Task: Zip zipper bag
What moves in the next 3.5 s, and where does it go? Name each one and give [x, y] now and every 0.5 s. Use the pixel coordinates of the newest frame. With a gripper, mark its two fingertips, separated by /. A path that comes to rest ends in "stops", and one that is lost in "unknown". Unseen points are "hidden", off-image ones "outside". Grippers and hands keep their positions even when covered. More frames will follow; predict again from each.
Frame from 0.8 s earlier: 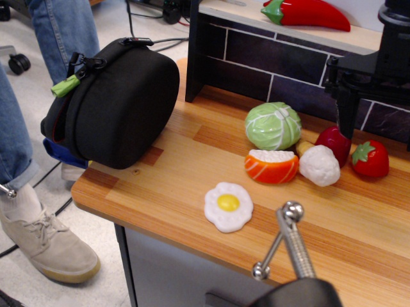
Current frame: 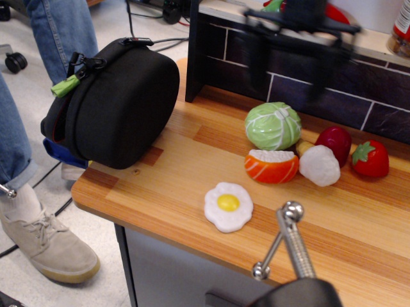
black robot gripper: [258, 88]/[313, 102] [137, 54]/[188, 72] [60, 42]/[106, 62] [47, 62]/[89, 83] [43, 81]/[77, 98] [53, 94]/[70, 102] [53, 101]/[65, 107] [34, 136]/[47, 143]

